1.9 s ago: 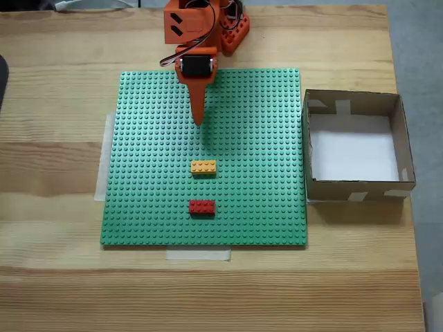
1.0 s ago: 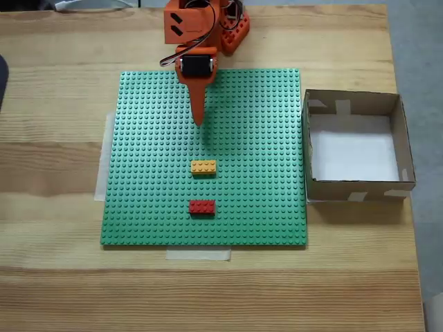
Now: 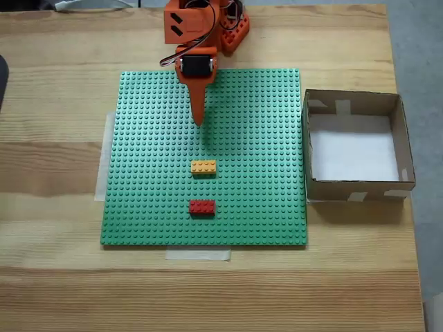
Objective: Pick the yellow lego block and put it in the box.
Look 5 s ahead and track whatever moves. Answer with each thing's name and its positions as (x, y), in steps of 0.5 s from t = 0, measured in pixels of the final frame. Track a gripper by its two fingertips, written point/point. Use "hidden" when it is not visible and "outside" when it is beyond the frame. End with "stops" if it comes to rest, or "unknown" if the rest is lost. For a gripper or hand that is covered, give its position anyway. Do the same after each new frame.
orange robot gripper: (199, 124)/(199, 122) (200, 124)/(200, 122) (201, 124)/(201, 122) (203, 126)/(203, 123) (201, 119)/(201, 116) (201, 111)/(201, 108) (202, 112)/(202, 108) (203, 132)/(203, 122) (203, 156)/(202, 137) (203, 176)/(202, 150) (204, 184)/(203, 157)

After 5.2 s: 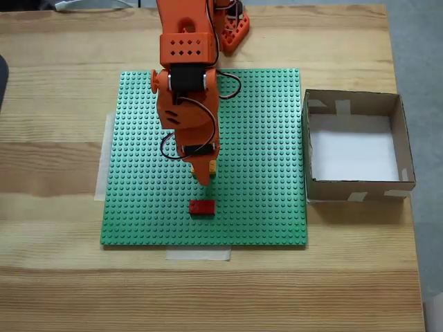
yellow lego block: (204, 167) (204, 167) (204, 167) (202, 164) (201, 162) (213, 153) (245, 137) (277, 121) (322, 103) (346, 114) (353, 134)
orange robot gripper: (204, 185)/(203, 158) (205, 183)/(204, 158) (206, 180)/(204, 160) (204, 175)/(203, 158) (202, 170)/(202, 156) (215, 161)/(213, 148) (249, 144)/(244, 131) (283, 127)/(275, 115) (330, 109)/(320, 98) (354, 120)/(344, 108) (362, 140)/(351, 128)

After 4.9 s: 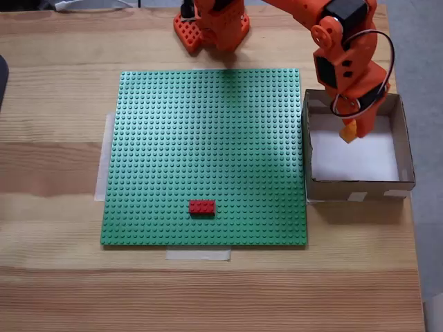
yellow lego block: (353, 131) (356, 145) (359, 149) (357, 156) stops
orange robot gripper: (362, 136)/(351, 125) (365, 151)/(353, 139) (369, 155)/(356, 142) (369, 158)/(351, 143) (370, 151)/(348, 137) (353, 106)/(332, 101) (256, 117)/(250, 113) (195, 125)/(197, 122) (194, 122)/(196, 120) stops

